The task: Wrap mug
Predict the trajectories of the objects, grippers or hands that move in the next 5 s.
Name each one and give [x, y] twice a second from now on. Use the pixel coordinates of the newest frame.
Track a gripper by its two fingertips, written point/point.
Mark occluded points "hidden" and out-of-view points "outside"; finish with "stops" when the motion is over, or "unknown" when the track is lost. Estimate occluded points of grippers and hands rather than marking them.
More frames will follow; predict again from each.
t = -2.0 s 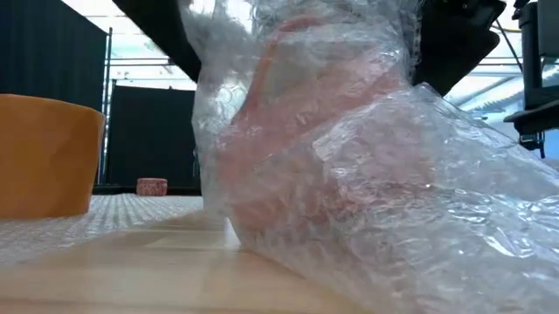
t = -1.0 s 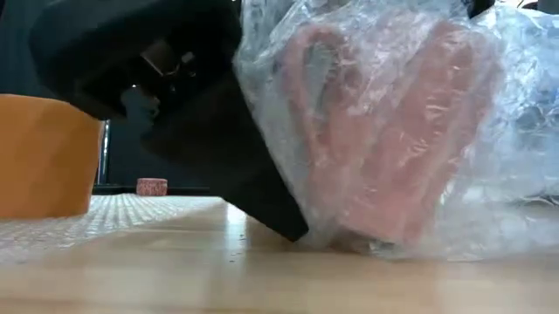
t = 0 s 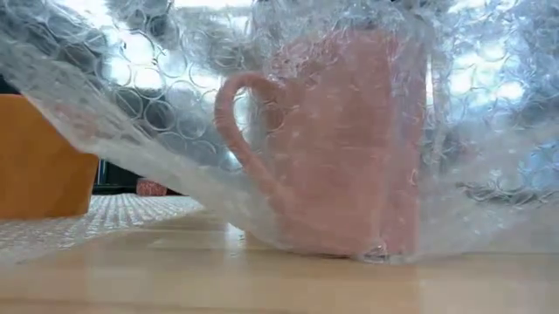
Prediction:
pink mug: [339, 143] [339, 143] [338, 144] [337, 144] [335, 142] [334, 135] [342, 135] [351, 135] [281, 135] [313, 133] [308, 137]
clear bubble wrap sheet: [301, 113] [301, 114] [310, 121] [326, 132] [335, 134] [350, 129] [354, 131] [358, 131] [341, 131] [358, 129] [358, 131]
left gripper: [52, 113]/[83, 96] [135, 69]/[185, 47] [231, 70]/[276, 48] [278, 93]/[313, 71] [286, 113]/[319, 92] [293, 109]/[319, 92] [297, 109]/[321, 92] [306, 105]/[330, 87] [266, 100]/[293, 83] [284, 100]/[310, 83] [284, 92]/[310, 74]
right gripper: [358, 87]/[380, 92] [358, 82]/[382, 86] [369, 65]/[400, 70] [419, 67]/[460, 71] [490, 89]/[534, 93] [492, 69]/[535, 75] [485, 109]/[524, 122] [459, 183]/[493, 192] [389, 196]/[428, 201] [419, 135]/[445, 140] [406, 144]/[432, 153]

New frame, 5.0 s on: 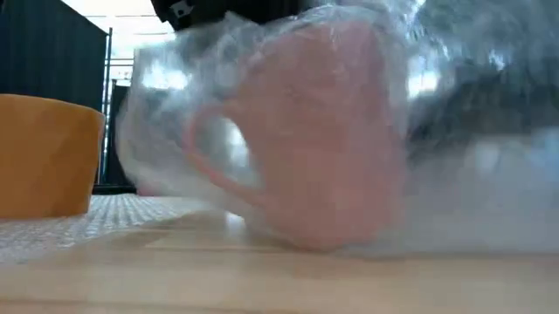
pink mug: [308, 137] [281, 145] [281, 145] [278, 143] [292, 139] [320, 129] [327, 128] [319, 133] [311, 138] [317, 145] [325, 150]
clear bubble wrap sheet: [358, 131] [354, 135] [351, 137] [342, 143] [350, 139] [357, 140] [362, 142] [362, 148] [362, 155] [371, 151] [389, 144]
left gripper: [284, 92]/[310, 74] [271, 92]/[297, 74] [271, 92]/[297, 74] [267, 88]/[293, 70] [257, 75]/[281, 58] [239, 57]/[270, 38] [234, 59]/[276, 37] [240, 65]/[276, 41] [246, 72]/[277, 46] [250, 95]/[278, 66] [253, 114]/[270, 87]
right gripper: [406, 144]/[432, 153] [380, 179]/[419, 188] [380, 148]/[411, 157] [369, 126]/[396, 135] [355, 113]/[381, 121] [348, 101]/[374, 110] [341, 100]/[366, 108] [330, 111]/[354, 118] [319, 122]/[341, 127] [321, 128]/[343, 133] [336, 113]/[364, 118]

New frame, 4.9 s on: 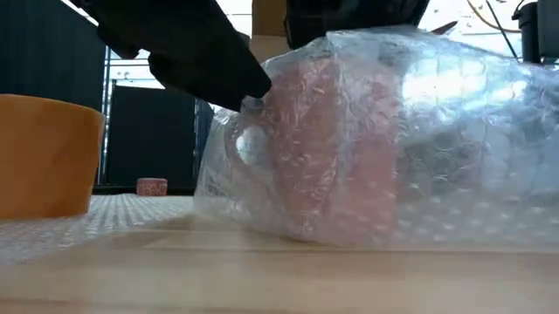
pink mug: [325, 150] [325, 150] [325, 150] [327, 151] [330, 152] [332, 153] [332, 153] [334, 152] [337, 152] stops
clear bubble wrap sheet: [389, 144] [389, 144] [389, 144] [392, 141] [395, 138] [398, 136] [399, 142] [399, 148] [402, 144] [404, 135] [404, 128]
left gripper: [253, 114]/[270, 87] [253, 114]/[271, 87] [253, 114]/[272, 87] [256, 115]/[277, 87] [258, 115]/[282, 86] [260, 116]/[286, 86] [262, 117]/[286, 86] [263, 116]/[286, 85] [264, 112]/[286, 78] [261, 118]/[284, 87] [260, 120]/[284, 90]
right gripper: [328, 118]/[354, 122] [371, 96]/[406, 100] [432, 113]/[472, 118] [412, 84]/[445, 88] [392, 54]/[419, 59] [372, 40]/[394, 44] [353, 86]/[374, 90] [336, 131]/[358, 135] [345, 105]/[371, 109] [357, 61]/[387, 65] [360, 31]/[390, 35]

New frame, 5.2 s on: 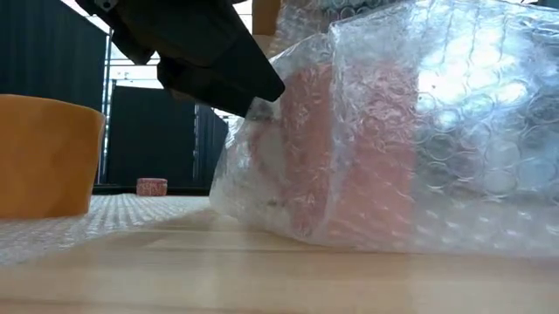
pink mug: [341, 154] [341, 154] [345, 153] [350, 152] [350, 152] [348, 152] [349, 151] [353, 150] [356, 149] [359, 148] [362, 148]
clear bubble wrap sheet: [404, 126] [404, 125] [405, 132] [406, 139] [405, 140] [406, 138] [409, 138] stops
left gripper: [260, 120]/[284, 90] [260, 120]/[284, 90] [262, 122]/[284, 92] [265, 124]/[284, 95] [266, 123]/[286, 94] [263, 124]/[283, 94] [258, 128]/[277, 100] [260, 129]/[277, 102] [263, 130]/[278, 105] [245, 130]/[256, 110] [197, 128]/[203, 120]
right gripper: [358, 22]/[389, 26] [358, 22]/[380, 26] [353, 64]/[374, 68] [347, 105]/[369, 110] [350, 105]/[374, 109] [353, 94]/[377, 99] [346, 117]/[367, 121] [347, 114]/[369, 118] [349, 111]/[370, 115] [351, 108]/[372, 112] [354, 105]/[376, 109]

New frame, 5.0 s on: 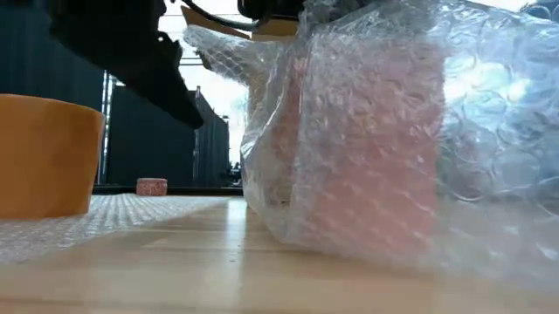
pink mug: [362, 148] [367, 147] [383, 148] [374, 147] [374, 147] [374, 147] [374, 147] [369, 145] [355, 144] [350, 145] [346, 146]
left gripper: [197, 128]/[203, 120] [190, 140]/[208, 129] [137, 160]/[167, 146] [133, 178]/[171, 166] [158, 106]/[184, 99] [196, 68]/[212, 63] [255, 80]/[260, 72] [237, 55]/[246, 46] [262, 13]/[275, 3] [277, 26]/[288, 13] [288, 41]/[299, 25]
right gripper: [354, 105]/[376, 109] [358, 103]/[380, 107] [371, 105]/[393, 109] [362, 105]/[384, 109] [362, 105]/[384, 109] [362, 104]/[384, 109] [362, 103]/[384, 107] [358, 100]/[380, 105] [349, 100]/[371, 105] stops

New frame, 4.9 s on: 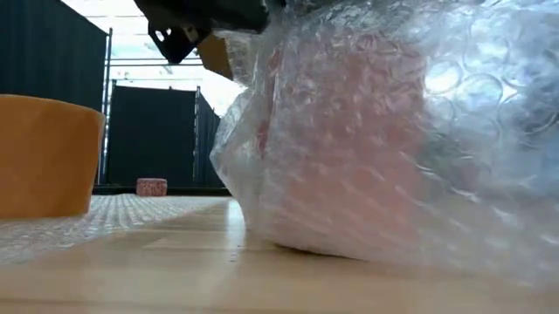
pink mug: [345, 146] [348, 148] [350, 150] [352, 148] [353, 149] stops
clear bubble wrap sheet: [399, 135] [404, 135] [408, 133] [412, 129] [413, 127] [414, 127] [413, 132] [413, 136] stops
left gripper: [288, 37]/[299, 22] [287, 57]/[300, 38] [284, 73]/[299, 49] [276, 80]/[296, 52] [274, 80]/[294, 51] [276, 80]/[297, 50] [277, 80]/[298, 50] [279, 81]/[301, 52] stops
right gripper: [345, 100]/[367, 105] [350, 89]/[375, 94] [360, 67]/[389, 71] [376, 26]/[411, 31] outside outside [371, 52]/[397, 57] [361, 86]/[384, 91] [354, 88]/[378, 92] [350, 72]/[377, 76] [345, 68]/[371, 73]

